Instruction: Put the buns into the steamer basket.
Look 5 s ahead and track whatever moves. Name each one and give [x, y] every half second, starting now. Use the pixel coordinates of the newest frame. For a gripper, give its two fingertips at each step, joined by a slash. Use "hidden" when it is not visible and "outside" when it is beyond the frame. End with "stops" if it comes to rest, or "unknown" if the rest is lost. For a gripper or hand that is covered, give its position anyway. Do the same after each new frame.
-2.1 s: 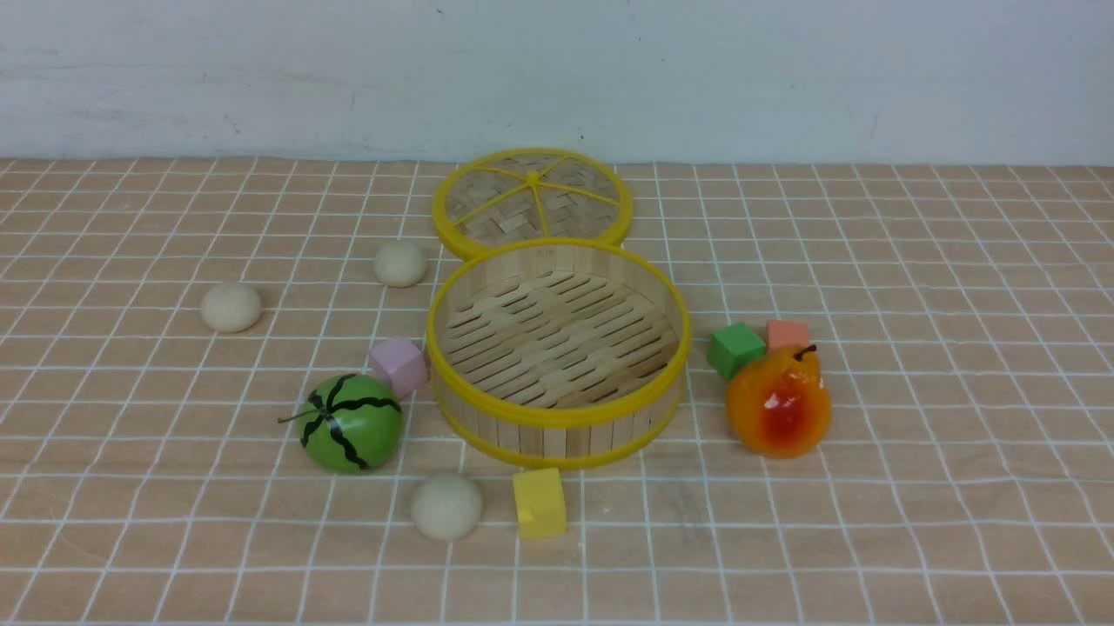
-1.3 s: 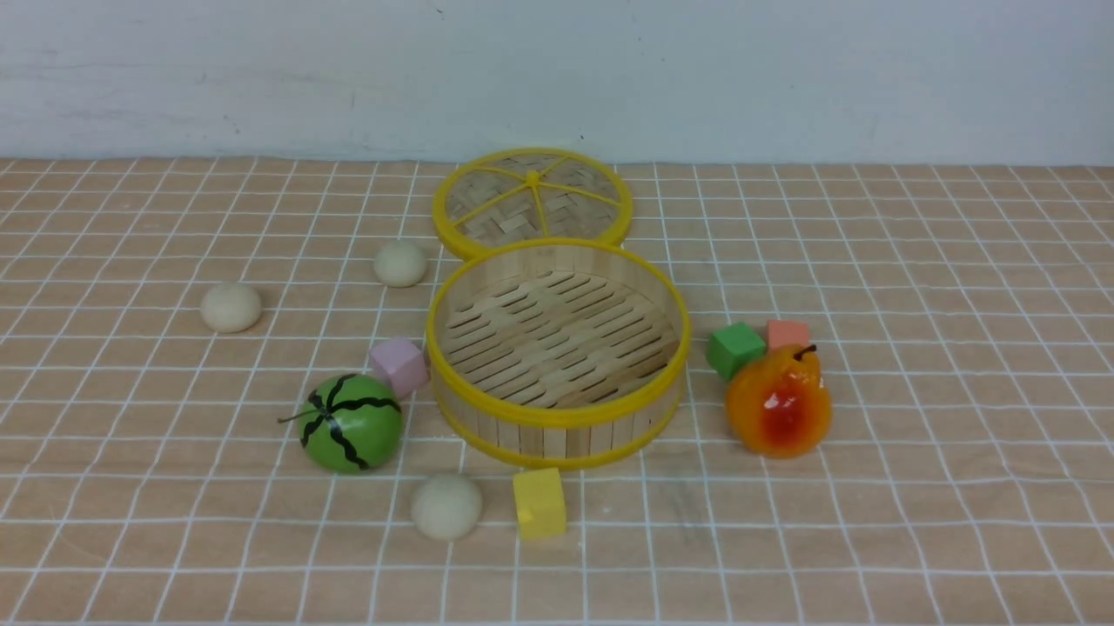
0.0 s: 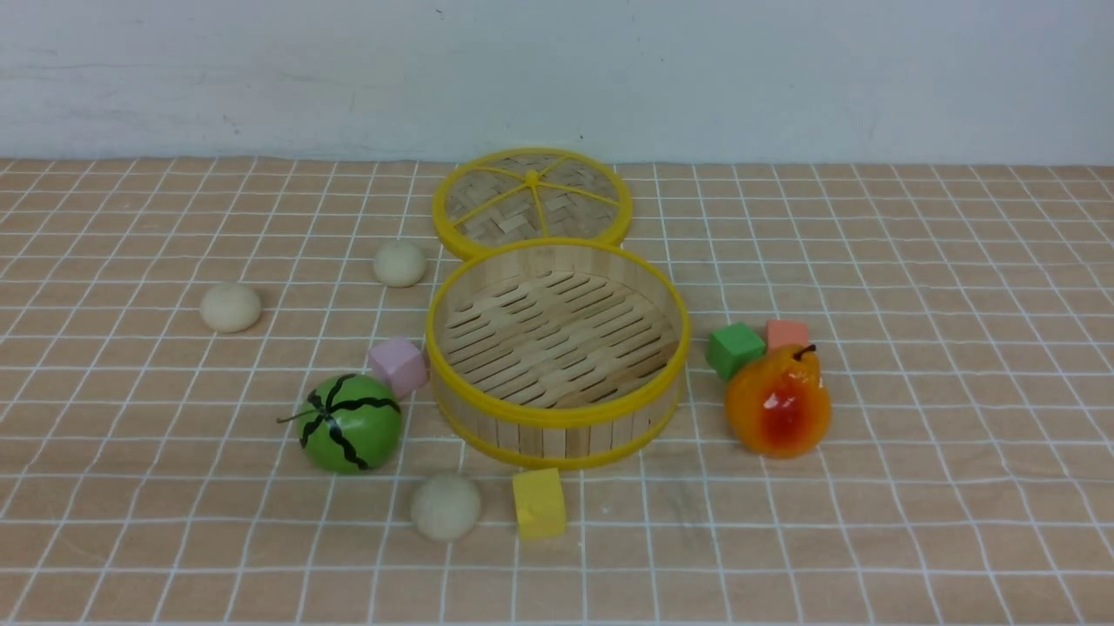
white bun: [230, 308] [230, 308] [230, 308] [230, 308] [229, 302] [227, 293] [225, 283] [333, 296] [442, 310] [527, 320] [519, 322]
robot's left gripper: outside [70, 364]/[85, 355] [188, 263]/[216, 252] [205, 237]/[238, 226] [204, 279]/[235, 269] [222, 278]/[237, 273] [229, 253]/[229, 253] [264, 192]/[264, 192] [529, 231]/[529, 231] [532, 290]/[552, 285] [482, 248]/[544, 234]

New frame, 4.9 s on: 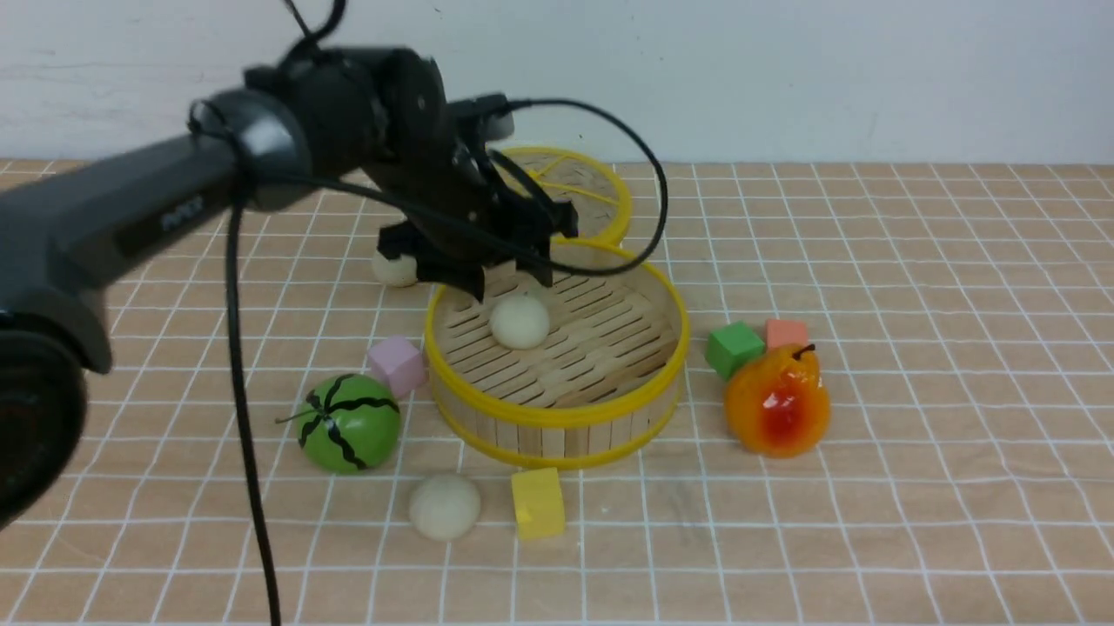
white bun: [399, 263] [399, 263] [399, 263] [399, 265] [432, 257] [517, 235] [602, 315] stops
robot's left gripper: [502, 274]/[564, 261] [339, 206]/[384, 189] [372, 224]/[399, 214] [376, 242]/[402, 231] [389, 236]/[389, 236] [508, 186]/[508, 185] [609, 286]/[618, 283] [533, 230]/[598, 228] [396, 259]/[479, 260] [431, 436]/[484, 437] [457, 472]/[489, 471]

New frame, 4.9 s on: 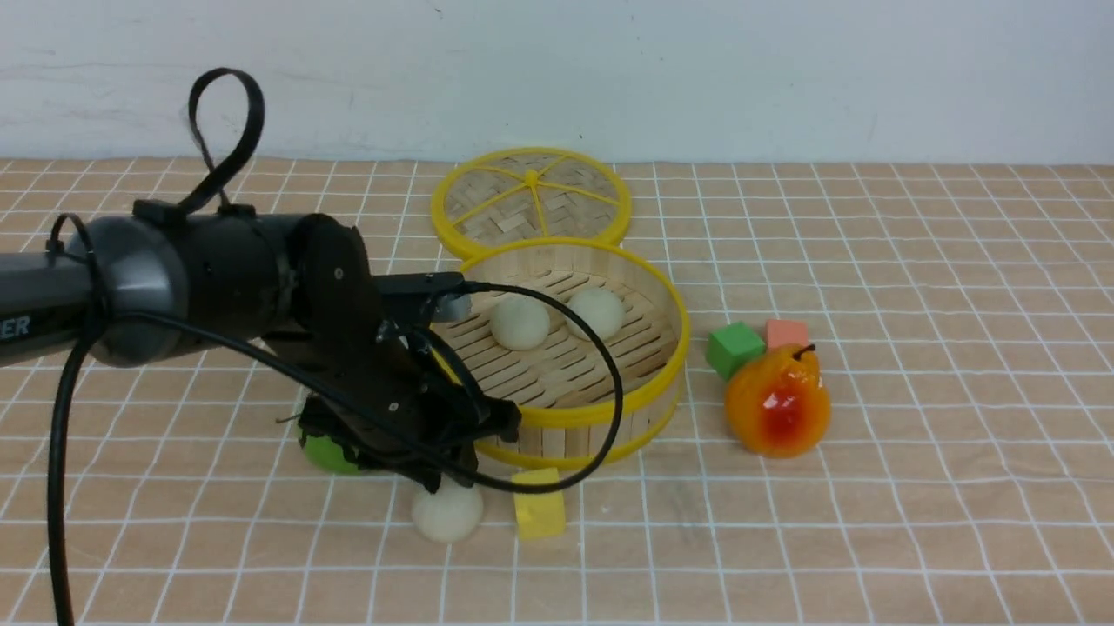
white bun: [447, 508] [447, 515] [447, 520] [505, 368] [541, 344] [550, 368] [556, 364] stops
robot's left gripper: [456, 466]/[488, 464] [458, 489]/[489, 488] [472, 496]/[472, 496] [513, 340]/[514, 340] [550, 319]/[551, 319] [549, 350]/[568, 342] [474, 258]/[534, 242] [135, 246]/[136, 246] outside outside outside

